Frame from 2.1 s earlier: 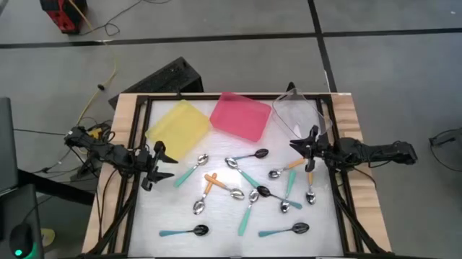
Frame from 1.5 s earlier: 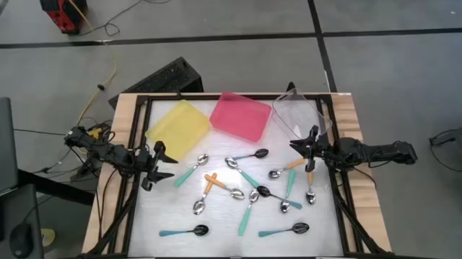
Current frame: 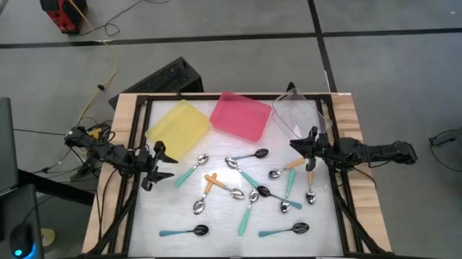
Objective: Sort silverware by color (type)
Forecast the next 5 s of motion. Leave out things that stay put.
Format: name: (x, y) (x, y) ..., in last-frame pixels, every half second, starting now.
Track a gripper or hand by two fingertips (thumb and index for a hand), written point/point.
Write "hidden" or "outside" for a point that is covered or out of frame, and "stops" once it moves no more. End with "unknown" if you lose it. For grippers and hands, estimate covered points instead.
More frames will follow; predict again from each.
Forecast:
robot's left gripper: (178, 163)/(174, 175) (177, 153)/(176, 163) (176, 147)/(175, 156) (169, 139)/(168, 150) (160, 130)/(158, 142) (151, 125)/(148, 136) (160, 132)/(159, 146) (159, 130)/(158, 145) (161, 133)/(160, 148) stops
robot's right gripper: (289, 144)/(290, 141) (290, 143)/(290, 140) (291, 143)/(292, 140) (299, 138)/(298, 130) (308, 130)/(309, 119) (290, 128)/(292, 116) (271, 136)/(274, 124) (258, 152)/(260, 137) (249, 158)/(251, 144) (246, 173)/(249, 160) (237, 179)/(242, 166)

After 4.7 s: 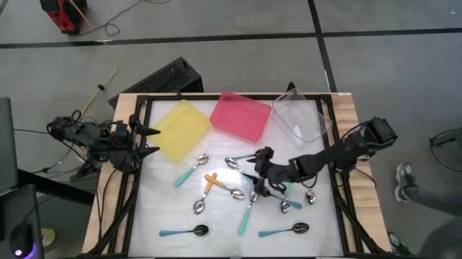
silver spoon with green handle: (243, 173) (243, 173) (243, 173) (243, 173) (244, 172) (245, 170) (243, 167) (238, 151) (239, 123) (241, 110) (243, 113)
robot's right gripper: (242, 175)/(246, 162) (237, 179)/(242, 167) (241, 175)/(247, 164) (242, 176)/(247, 165) (243, 175)/(247, 168) (245, 172)/(247, 170) (242, 170)/(243, 168) (237, 152)/(239, 150) (236, 123)/(238, 121) (240, 112)/(242, 110) (241, 118)/(243, 116)

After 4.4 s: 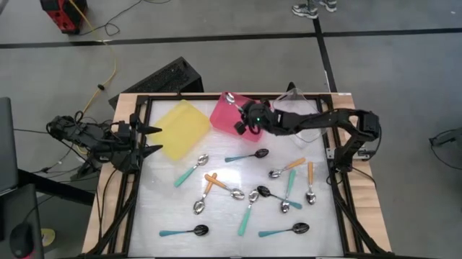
silver spoon with green handle: (240, 109) (243, 112) (245, 115) (247, 117) (246, 116) (245, 115) (246, 116) stops
robot's left gripper: (162, 131)/(163, 146) (162, 130)/(163, 145) (162, 130)/(163, 145) (162, 130)/(163, 145) (162, 129)/(163, 144) (162, 129)/(163, 144) (162, 129)/(163, 143) (162, 129)/(163, 143) (161, 127)/(163, 140) (161, 128)/(163, 142) (167, 142)/(165, 158)
robot's right gripper: (239, 110)/(241, 108) (240, 116)/(242, 114) (244, 118)/(246, 117) (244, 116)/(246, 115) (243, 116)/(245, 114) (242, 115)/(244, 113) (242, 116)/(244, 114) (238, 118)/(244, 112) (237, 105)/(242, 98) (236, 131)/(238, 122) (247, 178)/(249, 167)

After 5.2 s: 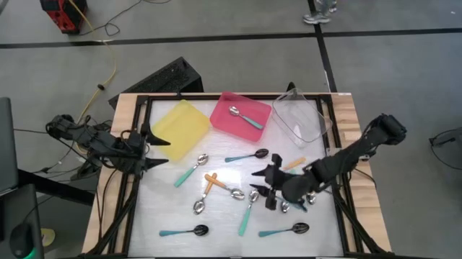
robot's left gripper: (171, 145)/(169, 160) (171, 143)/(169, 159) (168, 140)/(166, 156) (155, 133)/(151, 148) (159, 136)/(155, 151) (159, 134)/(155, 149) (165, 138)/(163, 153) (165, 137)/(163, 153) (165, 137)/(163, 152) (167, 137)/(165, 153) (170, 139)/(170, 154)
robot's right gripper: (250, 184)/(252, 174) (229, 185)/(230, 174) (247, 144)/(245, 133) (273, 152)/(270, 142) (274, 165)/(273, 154) (265, 161)/(262, 152) (262, 156)/(261, 148) (270, 144)/(269, 135) (268, 145)/(267, 137) (267, 150)/(265, 138) (257, 153)/(256, 142)

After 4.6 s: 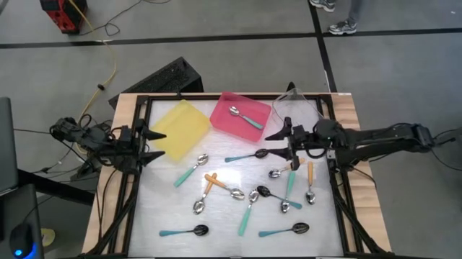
robot's left gripper: (167, 137)/(166, 152) (170, 139)/(170, 154) (171, 142)/(170, 156) (172, 128)/(178, 139) (177, 143)/(176, 158) (183, 156)/(179, 171) stops
robot's right gripper: (266, 151)/(264, 139) (256, 153)/(255, 142) (255, 151)/(254, 140) (258, 126)/(264, 117) (256, 139)/(259, 129) (258, 160)/(258, 149) (251, 170)/(252, 158) (242, 175)/(243, 164) (242, 174)/(244, 163) (249, 184)/(251, 171) (255, 183)/(258, 170)

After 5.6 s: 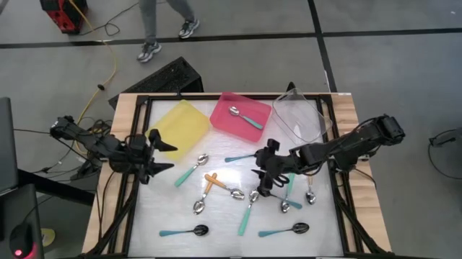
human hand on the right: outside outside (81, 33)/(90, 38) (114, 61)/(124, 67) (129, 68)/(136, 75) (93, 90)/(105, 98) (89, 82)/(102, 92) (115, 41)/(127, 48) (141, 1)/(152, 5) outside outside
robot's right gripper: (252, 170)/(255, 157) (255, 161)/(259, 149) (255, 162)/(258, 149) (247, 162)/(247, 149) (244, 162)/(244, 149) (246, 162)/(245, 150) (248, 160)/(248, 149) (248, 160)/(248, 150) (249, 160)/(249, 155) (248, 158)/(248, 158) (246, 157)/(246, 156)

